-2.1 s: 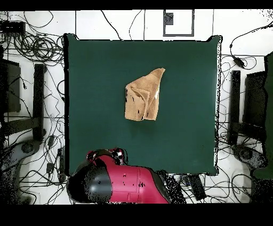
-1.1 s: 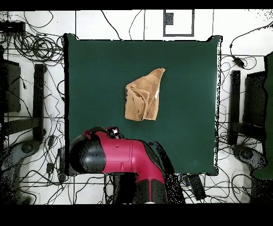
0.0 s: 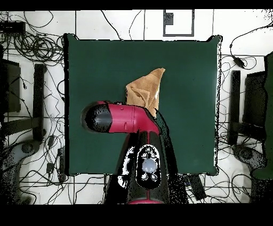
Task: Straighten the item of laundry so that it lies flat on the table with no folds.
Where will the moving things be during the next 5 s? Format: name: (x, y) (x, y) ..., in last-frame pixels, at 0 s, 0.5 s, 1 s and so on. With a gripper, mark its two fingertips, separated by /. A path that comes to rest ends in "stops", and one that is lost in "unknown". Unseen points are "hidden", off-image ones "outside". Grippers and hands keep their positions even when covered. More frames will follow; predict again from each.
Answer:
gripper: (109, 106)/(119, 105) (113, 101)/(122, 100) (126, 98)/(135, 98) (134, 90)/(143, 91) (132, 86)/(141, 87) (130, 89)/(139, 90) (130, 98)/(140, 98) (132, 106)/(141, 107) (133, 108)/(142, 109) (137, 106)/(145, 108) (138, 105)/(147, 107)

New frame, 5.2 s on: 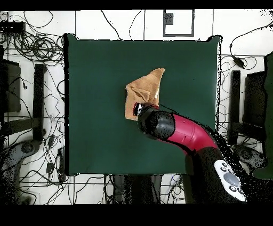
tan towel: (143, 96) (143, 96) (142, 96) (142, 96) (141, 96) (141, 96) (141, 96) (140, 96) (139, 95) (137, 94) (135, 93)
gripper: (139, 106)/(148, 107) (143, 107)/(151, 109) (137, 108)/(145, 108) (128, 111)/(134, 111) (131, 111)/(131, 111) (131, 110)/(131, 110) (129, 107)/(129, 107) (122, 105)/(122, 105) (121, 98)/(121, 98) (117, 96)/(117, 96) (115, 95)/(115, 95)

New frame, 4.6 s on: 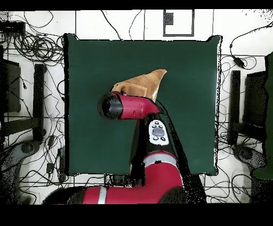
tan towel: (136, 93) (135, 93) (135, 93) (135, 92) (134, 90) (132, 89) (131, 88) (131, 88) (130, 88) (127, 88) (126, 87)
gripper: (117, 96)/(117, 96) (115, 94)/(115, 94) (115, 94)/(115, 94) (115, 92)/(115, 92) (112, 85)/(112, 85) (110, 84)/(110, 84) (106, 82)/(115, 82) (106, 79)/(115, 78) (105, 78)/(113, 78) (95, 82)/(104, 82) (94, 83)/(104, 83)

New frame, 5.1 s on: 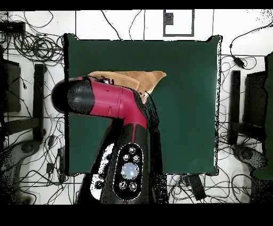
gripper: (96, 82)/(106, 82) (106, 78)/(117, 79) (113, 73)/(123, 74) (114, 71)/(124, 72) (112, 70)/(122, 71) (111, 63)/(121, 64) (118, 66)/(127, 67) (123, 66)/(132, 67) (125, 64)/(134, 66) (125, 69)/(134, 70) (126, 75)/(135, 76)

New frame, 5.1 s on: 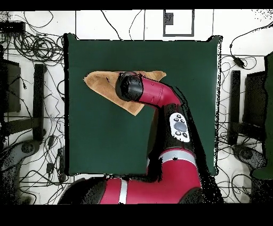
gripper: (126, 76)/(135, 77) (128, 78)/(136, 79) (129, 79)/(137, 80) (130, 79)/(138, 80) (127, 84)/(135, 84) (124, 86)/(132, 86) (124, 86)/(132, 86) (127, 85)/(129, 85) (128, 85)/(128, 85) (128, 85)/(128, 85) (127, 83)/(127, 83)

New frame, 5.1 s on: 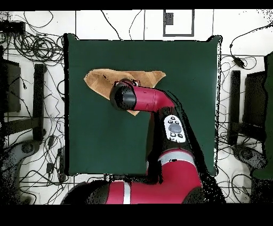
tan towel: (125, 87) (125, 87) (125, 86) (124, 85) (123, 84) (123, 84) stops
gripper: (126, 81)/(126, 81) (127, 77)/(127, 77) (126, 78)/(126, 78) (121, 71)/(121, 71) (117, 66)/(117, 66) (116, 65)/(116, 65) (117, 65)/(117, 65) (118, 63)/(118, 63) (117, 62)/(117, 62) (112, 58)/(112, 58) (111, 57)/(111, 57)

